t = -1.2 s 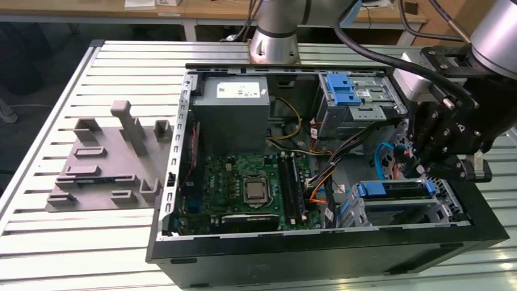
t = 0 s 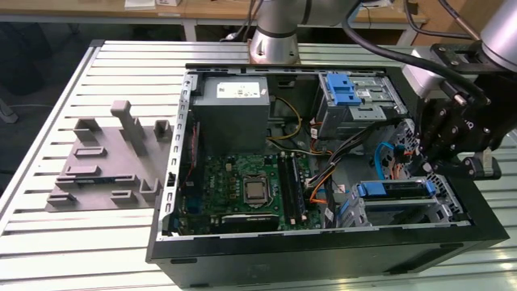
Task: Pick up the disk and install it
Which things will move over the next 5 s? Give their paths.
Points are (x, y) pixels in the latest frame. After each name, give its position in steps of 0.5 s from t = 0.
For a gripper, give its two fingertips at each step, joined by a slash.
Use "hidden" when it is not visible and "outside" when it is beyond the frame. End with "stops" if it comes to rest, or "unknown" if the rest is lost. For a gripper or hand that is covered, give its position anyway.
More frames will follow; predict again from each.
gripper: (415, 173)/(415, 173) (417, 170)/(417, 170) (418, 167)/(419, 168) (417, 165)/(418, 166) (418, 163)/(418, 164) (425, 162)/(425, 163) (426, 162)/(427, 162) (426, 161)/(426, 162) stops

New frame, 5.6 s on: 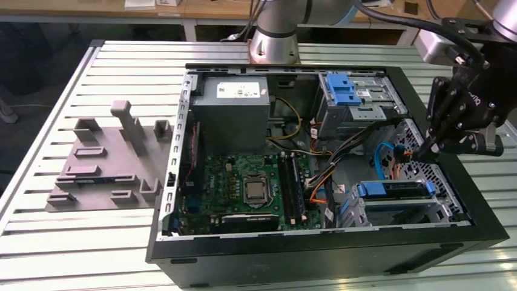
gripper: (424, 156)/(424, 157) (424, 154)/(424, 154) (421, 149)/(424, 156) (418, 146)/(422, 157) (417, 147)/(421, 158) (416, 148)/(421, 158) (416, 149)/(420, 159) (416, 150)/(420, 160) (417, 153)/(418, 157) (412, 154)/(413, 157) (411, 154)/(413, 157)

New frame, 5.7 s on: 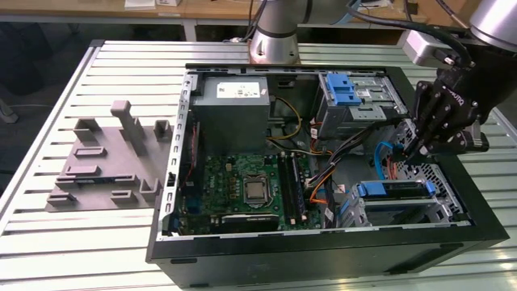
gripper: (411, 157)/(413, 160) (409, 159)/(411, 163) (409, 162)/(410, 165) (410, 165)/(412, 168) (411, 167)/(413, 170) (412, 167)/(414, 171) (412, 168)/(414, 171) (412, 168)/(414, 172) (413, 171)/(415, 175) (411, 174)/(413, 178) (411, 175)/(414, 179)

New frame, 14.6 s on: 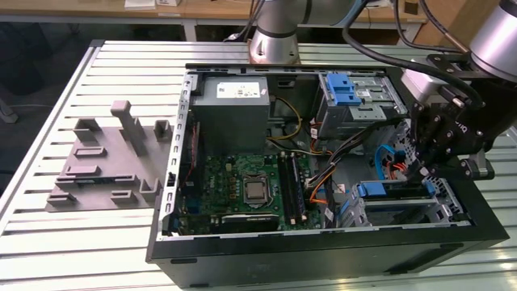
gripper: (412, 178)/(412, 178) (409, 178)/(410, 178) (407, 178)/(407, 178) (407, 175)/(407, 176) (403, 173)/(403, 174) (402, 170)/(402, 170) (402, 165)/(402, 165) (402, 161)/(402, 161) (400, 158)/(401, 158) (397, 151)/(400, 156) (394, 146)/(399, 155)

